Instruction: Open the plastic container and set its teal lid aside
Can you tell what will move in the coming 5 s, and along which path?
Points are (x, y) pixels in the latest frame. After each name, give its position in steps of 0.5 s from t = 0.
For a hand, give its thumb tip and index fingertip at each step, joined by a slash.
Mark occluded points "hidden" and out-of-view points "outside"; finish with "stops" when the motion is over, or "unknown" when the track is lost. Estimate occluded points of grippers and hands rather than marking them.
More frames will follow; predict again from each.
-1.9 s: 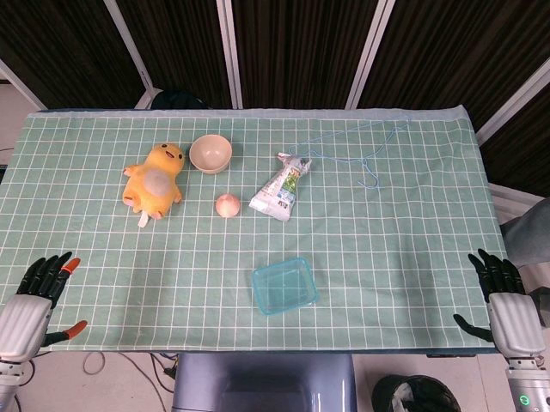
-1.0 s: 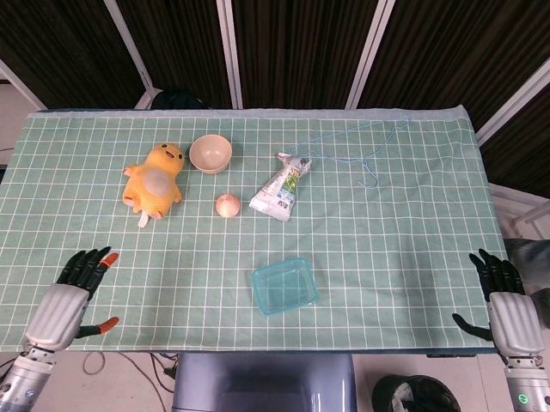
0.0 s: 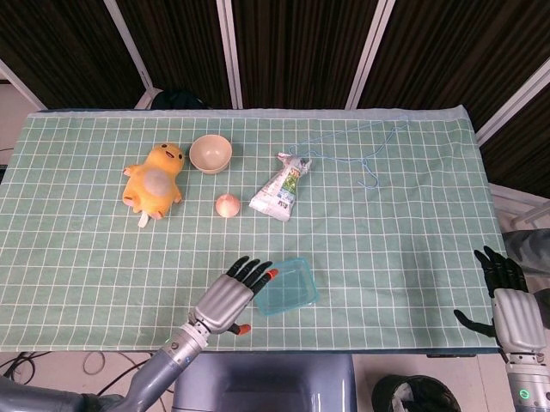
teal plastic lid: (285, 286) (285, 286) (285, 279) (284, 270) (286, 269) (289, 265) (281, 266) (273, 272) (273, 277) (277, 279) (278, 280)
clear plastic container: (285, 288) (285, 288) (285, 281) (284, 273) (286, 270) (289, 267) (281, 267) (273, 274) (273, 279) (277, 281) (278, 282)
left robot hand: (250, 327)/(277, 270) (268, 321)/(291, 266) (275, 308)/(294, 253) (270, 295)/(285, 239) (273, 294)/(288, 238) (275, 289)/(290, 233) (263, 287)/(283, 234) (252, 290)/(278, 241) (250, 294)/(280, 246) (254, 296)/(283, 248) (257, 297)/(285, 249)
right robot hand: (455, 310)/(474, 251) (453, 310)/(473, 251) (451, 311)/(472, 251) (449, 312)/(470, 252) (449, 311)/(471, 251) (449, 311)/(470, 251) (448, 312)/(468, 252) (429, 313)/(443, 252) (372, 321)/(375, 260) (327, 327)/(327, 268) (311, 328)/(313, 270)

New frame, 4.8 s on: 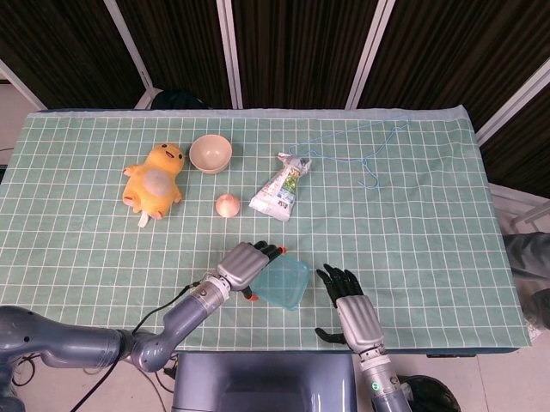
teal plastic lid: (278, 281) (278, 280) (279, 280) (280, 280) (281, 279) (284, 280) (286, 278) (287, 274) (297, 262) (326, 243) (343, 218)
clear plastic container: (278, 282) (278, 282) (279, 282) (279, 282) (280, 282) (282, 284) (281, 287) (279, 292) stops
left robot hand: (257, 298)/(285, 250) (258, 296)/(285, 248) (258, 297)/(286, 249) (258, 298)/(286, 250) (259, 298)/(287, 250) (260, 300)/(290, 252) (259, 299)/(291, 250) (256, 294)/(286, 243) (244, 284)/(271, 229) (221, 277)/(243, 218) (190, 283)/(210, 222)
right robot hand: (315, 329)/(316, 270) (302, 326)/(306, 268) (296, 318)/(303, 260) (291, 310)/(301, 253) (290, 305)/(304, 248) (290, 300)/(304, 245) (296, 293)/(300, 271) (301, 285)/(301, 278) (307, 270)/(308, 263) (328, 245)/(331, 231) (361, 220)/(379, 180)

